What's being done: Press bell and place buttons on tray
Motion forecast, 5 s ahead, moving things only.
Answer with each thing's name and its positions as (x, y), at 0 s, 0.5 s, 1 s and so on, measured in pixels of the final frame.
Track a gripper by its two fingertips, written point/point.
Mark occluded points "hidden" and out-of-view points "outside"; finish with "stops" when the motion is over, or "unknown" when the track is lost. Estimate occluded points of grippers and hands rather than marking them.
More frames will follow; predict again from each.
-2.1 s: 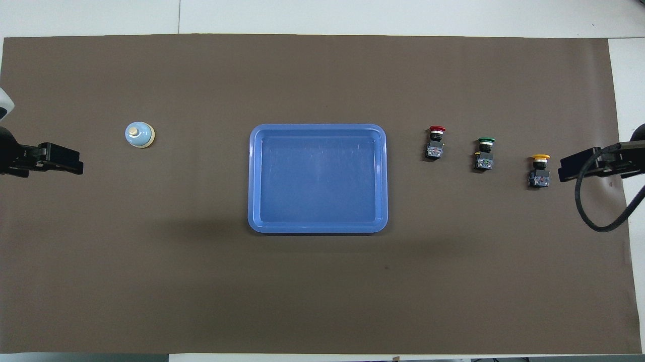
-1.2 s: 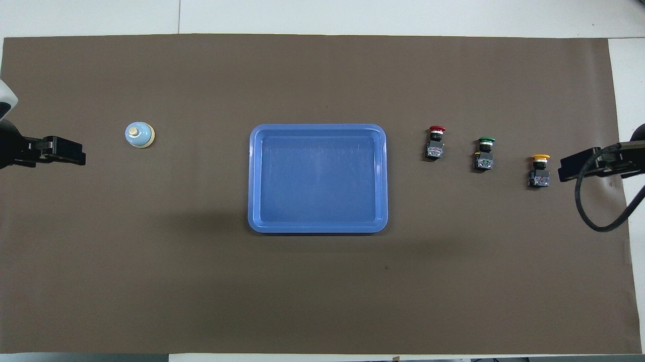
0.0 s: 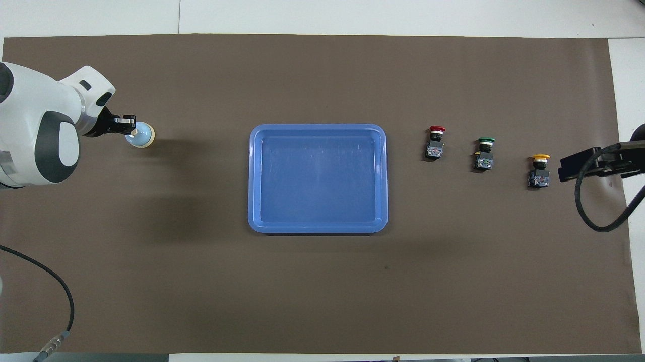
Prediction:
robot's left gripper: (125, 128)/(124, 128) (131, 125)/(130, 125) (98, 122)/(79, 123) (49, 156)/outside (66, 156)/(11, 160) (67, 161)/(12, 165) (56, 161)/outside stops
robot's right gripper: (623, 171)/(565, 174) (623, 171)/(565, 174) (623, 171)/(565, 174) (623, 171)/(565, 174) (623, 171)/(565, 174) (624, 171)/(566, 174) (619, 172)/(561, 176) (566, 166)/(512, 171) (506, 167)/(462, 167) (479, 159)/(440, 156) (464, 149)/(429, 145)

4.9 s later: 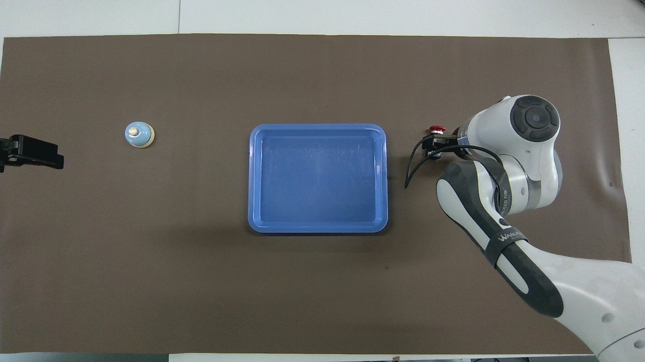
red push button: (435, 143) (435, 143) (434, 142) (436, 133) (391, 136) (359, 156) hidden hidden (356, 172) stops
robot's right gripper: (466, 151)/(430, 147) (453, 147)/(419, 143) (442, 148)/(425, 146) (443, 142)/(428, 141) (405, 138)/(389, 135) (363, 165)/(347, 161) (365, 175)/(350, 170) (367, 180)/(344, 173) (421, 159)/(382, 147) (507, 145)/(466, 140) (512, 153)/(475, 148)

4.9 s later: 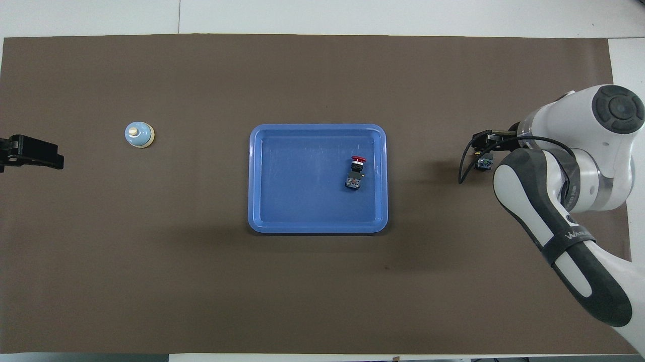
green push button: (485, 154) (485, 154) (484, 154) (472, 147) (421, 140) hidden hidden hidden hidden hidden (319, 188)
robot's right gripper: (516, 150)/(478, 146) (503, 154)/(468, 150) (491, 154)/(472, 151) (484, 149)/(469, 147) (431, 137)/(415, 135) (348, 163)/(332, 162) (333, 171)/(318, 169) (327, 185)/(312, 184) (334, 189)/(305, 185) (386, 159)/(348, 149) (492, 139)/(450, 133)

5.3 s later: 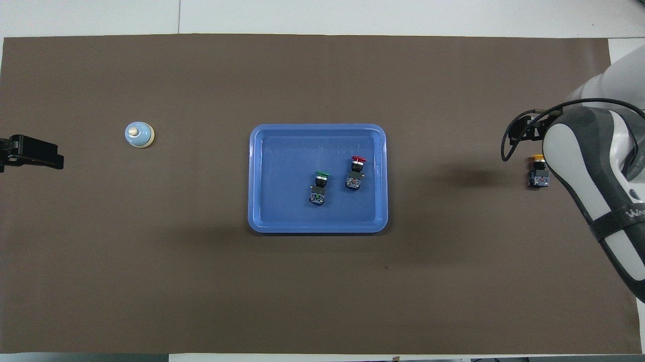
yellow push button: (539, 171) (539, 171) (539, 171) (538, 171) (530, 165) (488, 149) hidden hidden hidden hidden (285, 190)
robot's right gripper: (555, 145)/(513, 140) (567, 164)/(529, 159) (557, 170)/(521, 165) (549, 173)/(527, 169) (540, 170)/(524, 168) (491, 148)/(473, 146) (369, 169)/(351, 165) (299, 191)/(283, 186) (295, 194)/(280, 190) (306, 195)/(276, 184) (349, 167)/(313, 149)

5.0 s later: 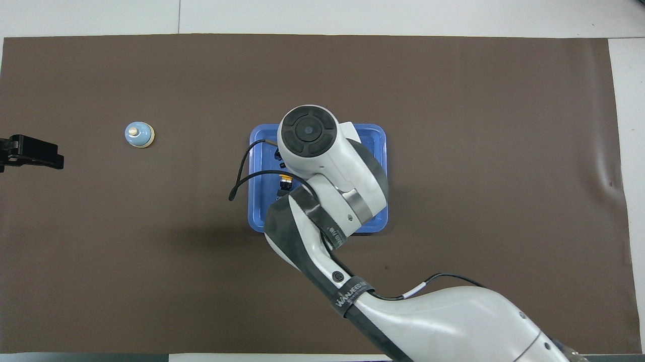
robot's left gripper: (53, 162)/outside (53, 162)/outside (53, 162)/outside (53, 162)/outside (53, 162)/outside (53, 162)/outside (55, 162)/outside (84, 146)/(79, 147) (129, 137)/(129, 137) (123, 134)/(122, 135) (83, 132)/(75, 133)
robot's right gripper: (350, 167)/(314, 149) (457, 135)/(412, 127) (545, 123)/(497, 127) (628, 155)/(572, 160) (633, 170)/(576, 175) (634, 165)/(576, 170) stops

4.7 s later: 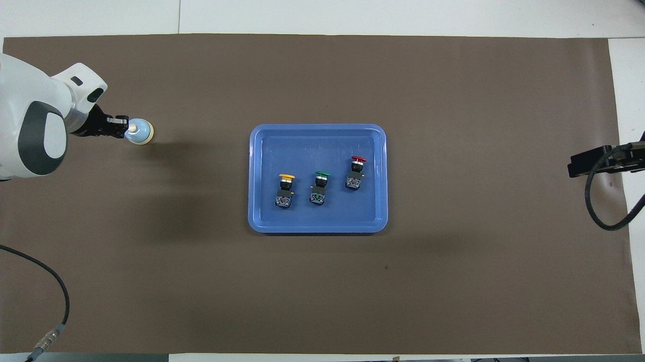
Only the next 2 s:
robot's left gripper: (106, 130)/(106, 130) (60, 144)/(29, 147) (55, 164)/outside (62, 169)/(7, 173) (64, 169)/(9, 174)

